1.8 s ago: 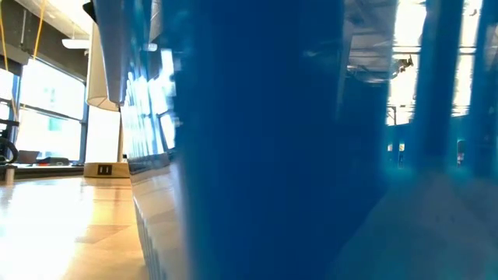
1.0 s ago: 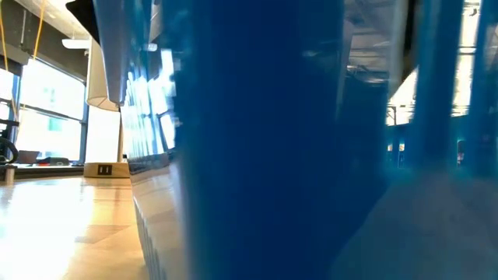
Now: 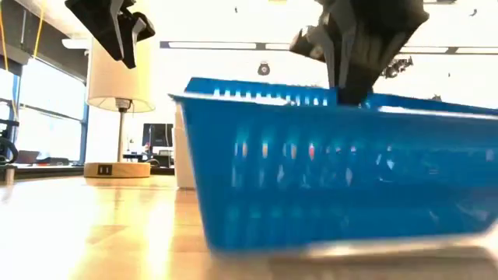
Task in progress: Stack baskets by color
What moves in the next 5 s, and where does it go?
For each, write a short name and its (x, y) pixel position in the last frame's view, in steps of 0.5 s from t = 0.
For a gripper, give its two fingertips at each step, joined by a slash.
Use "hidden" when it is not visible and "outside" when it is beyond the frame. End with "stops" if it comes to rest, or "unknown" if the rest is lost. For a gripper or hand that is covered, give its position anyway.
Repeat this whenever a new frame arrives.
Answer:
blue slotted plastic basket: (349, 167) (335, 54) (344, 61) (354, 80) (371, 113) (379, 133) (381, 144) (382, 151) stops
robot's left gripper: (133, 67)/(123, 61) (135, 66)/(124, 61) (143, 65)/(134, 61) (162, 62)/(154, 60) (182, 71)/(178, 71) (183, 71)/(178, 69) (184, 70)/(180, 69) stops
robot's right gripper: (347, 117)/(347, 117) (337, 44)/(337, 44) (361, 53)/(361, 53) (367, 71)/(367, 71) (384, 105)/(384, 105) (383, 121)/(383, 121) (383, 127)/(382, 127) (384, 126)/(383, 126) (381, 128)/(380, 128) (381, 133)/(381, 133) (384, 129)/(384, 129)

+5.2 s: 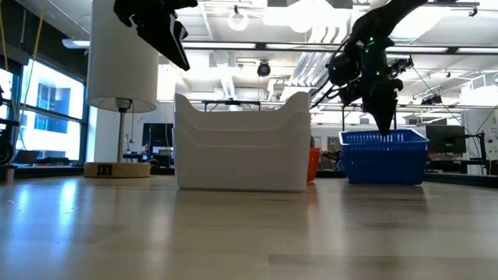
blue slotted plastic basket: (384, 152) (384, 157) (384, 161) (385, 163) (382, 164) (377, 164) stops
white plastic bin: (242, 144) (242, 144) (242, 144) (242, 144) (242, 144) (242, 144) (242, 144) (257, 144) (287, 145) (298, 145) (298, 145)
robot's left gripper: (187, 69)/(183, 67) (187, 69)/(183, 67) (187, 69)/(184, 67) (187, 69)/(184, 67) (187, 69)/(184, 67) (187, 68)/(183, 65) (171, 101)/(166, 97) (187, 136)/(183, 135) (223, 134)/(222, 134) (220, 125)/(218, 124) (203, 92)/(197, 88)
robot's right gripper: (385, 134)/(385, 134) (389, 140)/(388, 140) (380, 118)/(381, 121) (384, 140)/(384, 144) (397, 161)/(397, 160) (397, 161)/(397, 160) (383, 147)/(382, 147) (383, 128)/(384, 127) (383, 111)/(385, 111) (381, 110)/(384, 110) (365, 107)/(368, 109)

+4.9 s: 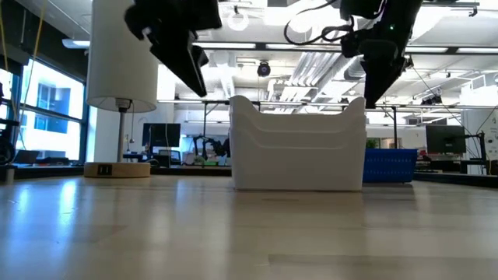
robot's left gripper: (204, 96)/(200, 93) (193, 75)/(187, 66) (159, 97)/(153, 90) (139, 102)/(132, 95) (131, 85)/(123, 77) (123, 73)/(115, 64) (126, 69)/(118, 61) stops
robot's right gripper: (367, 105)/(370, 107) (356, 108)/(357, 110) (358, 73)/(360, 77) (361, 53)/(365, 58) (353, 49)/(357, 55) (329, 41)/(332, 46) (350, 34)/(351, 39) (369, 53)/(365, 62) (382, 91)/(377, 98) (380, 95)/(377, 100) (379, 95)/(377, 100)

